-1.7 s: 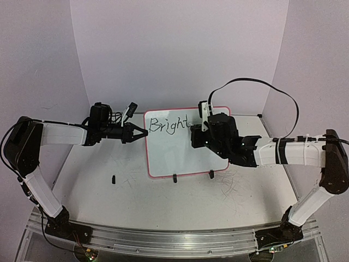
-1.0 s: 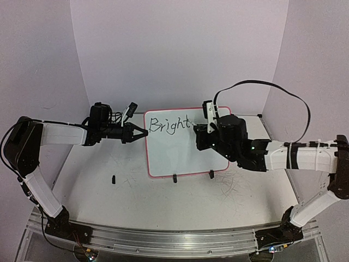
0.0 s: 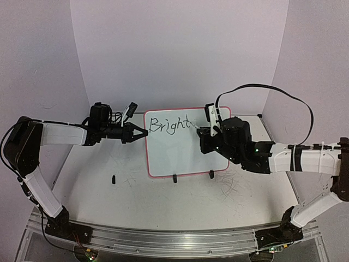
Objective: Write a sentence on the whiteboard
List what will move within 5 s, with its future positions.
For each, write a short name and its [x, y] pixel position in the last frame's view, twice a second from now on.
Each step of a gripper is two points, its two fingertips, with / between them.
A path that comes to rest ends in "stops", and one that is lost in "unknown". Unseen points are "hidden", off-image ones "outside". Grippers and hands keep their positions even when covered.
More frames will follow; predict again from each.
whiteboard marker: [197, 128] [202, 126] [206, 124] [207, 122] [205, 121] [203, 122] [205, 131] [202, 137] [202, 130] [204, 127] [206, 126]
right gripper: [197, 131]/[199, 128] [201, 129]/[204, 126] [205, 126]/[208, 124] [206, 125]/[208, 122] [203, 123]/[206, 121] [201, 125]/[204, 122] [204, 133]/[207, 130] [201, 139]/[204, 136] [200, 132]/[203, 129] [202, 129]/[205, 127] [205, 128]/[208, 126]

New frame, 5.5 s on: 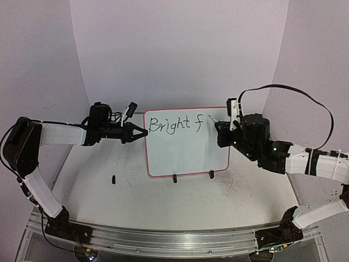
whiteboard marker: [216, 122] [211, 126] [211, 126] [210, 126] [208, 124] [208, 127] [209, 129] [210, 126] [211, 126] [211, 129] [216, 127]
right gripper: [215, 124]/[217, 122] [209, 129]/[212, 126] [210, 128]/[212, 126] [208, 128]/[211, 125] [207, 127]/[209, 124] [206, 129]/[209, 127] [208, 131]/[211, 128] [209, 128]/[212, 126] [210, 128]/[212, 126] [209, 131]/[212, 128] [214, 130]/[217, 127]

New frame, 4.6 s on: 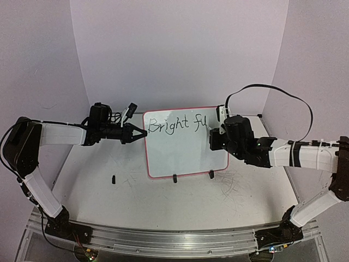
whiteboard marker: [211, 129] [216, 126] [214, 123] [214, 121] [214, 125] [215, 128] [214, 125] [212, 125] [220, 120] [225, 117] [224, 123]
right gripper: [209, 132]/[212, 129] [215, 129]/[217, 126] [213, 125]/[215, 122] [213, 123]/[215, 121] [213, 127]/[215, 124] [214, 130]/[216, 128] [212, 127]/[215, 125] [211, 127]/[214, 124] [218, 122]/[221, 120] [224, 120]/[226, 118] [222, 126]/[225, 123]

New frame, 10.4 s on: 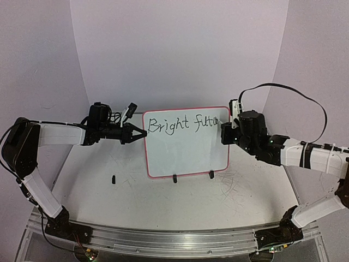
whiteboard marker: [222, 124] [223, 122] [224, 126] [224, 129] [224, 126] [226, 122] [232, 120] [226, 126] [226, 125] stops
right gripper: [221, 126]/[224, 123] [222, 124]/[224, 122] [223, 128]/[225, 126] [223, 130]/[225, 128] [222, 128]/[225, 126] [224, 124]/[227, 121] [231, 122]/[233, 120] [225, 129]/[227, 126] [225, 127]/[227, 125] [228, 126]/[230, 124] [226, 124]/[229, 122]

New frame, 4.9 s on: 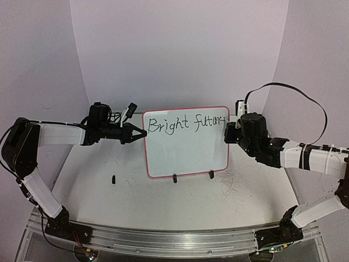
whiteboard marker: [228, 122] [226, 124] [227, 128] [228, 128] [223, 130] [192, 150] [182, 150] [167, 149] [162, 151] stops
right gripper: [227, 124]/[229, 122] [224, 126]/[227, 123] [226, 130]/[228, 128] [227, 130]/[230, 128] [221, 132]/[223, 129] [191, 152]/[194, 149] [181, 152]/[183, 148] [165, 151]/[167, 148] [160, 153]/[163, 150] stops

